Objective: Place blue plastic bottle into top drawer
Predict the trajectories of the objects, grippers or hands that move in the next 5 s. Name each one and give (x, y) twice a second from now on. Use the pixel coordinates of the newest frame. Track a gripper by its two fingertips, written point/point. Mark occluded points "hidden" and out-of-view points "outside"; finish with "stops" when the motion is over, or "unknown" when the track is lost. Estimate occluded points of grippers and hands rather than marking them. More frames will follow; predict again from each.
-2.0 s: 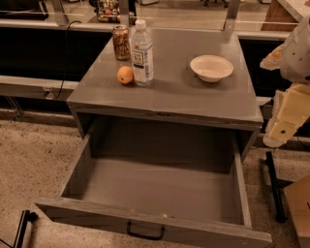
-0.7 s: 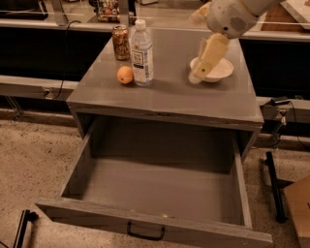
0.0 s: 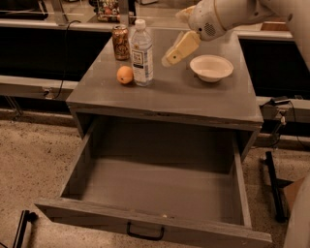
clear plastic bottle with white cap: (142, 55) (142, 55) (142, 55) (142, 55) (142, 55) (142, 52) (141, 48) (145, 41) (151, 45) (148, 59) (145, 74)
robot gripper with yellow fingers: (166, 63)/(177, 15) (151, 58)/(167, 17) (141, 57)/(159, 20) (136, 56)/(153, 24) (131, 54)/(146, 27) (131, 48)/(142, 27) (131, 43)/(138, 27) (134, 39)/(139, 18) (142, 45)/(145, 16) (139, 58)/(142, 31) (136, 71)/(139, 46)

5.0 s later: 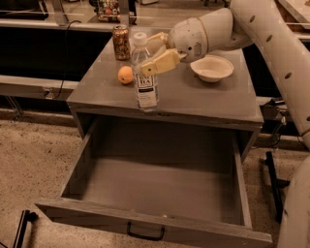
clear plastic bottle with white cap: (145, 74) (138, 89) (134, 101) (138, 111) (152, 126) (156, 132) (158, 147) (165, 160) (167, 165) (167, 169) (162, 172)
robot gripper with yellow fingers: (136, 71)/(139, 46) (130, 85)/(131, 59) (126, 98)/(127, 72) (130, 109)/(131, 83) (144, 128)/(146, 101) (148, 134)/(149, 108) (151, 151)/(152, 125) (158, 165)/(160, 139) (160, 171)/(162, 145) (160, 174)/(162, 148) (161, 183)/(162, 144)

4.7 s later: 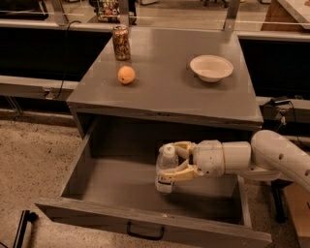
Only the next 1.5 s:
clear plastic bottle with white cap: (167, 170) (160, 174) (141, 180) (116, 187)
robot gripper with yellow fingers: (159, 175)/(161, 149) (162, 188)/(163, 141) (167, 192)/(168, 133) (173, 193)/(174, 125)

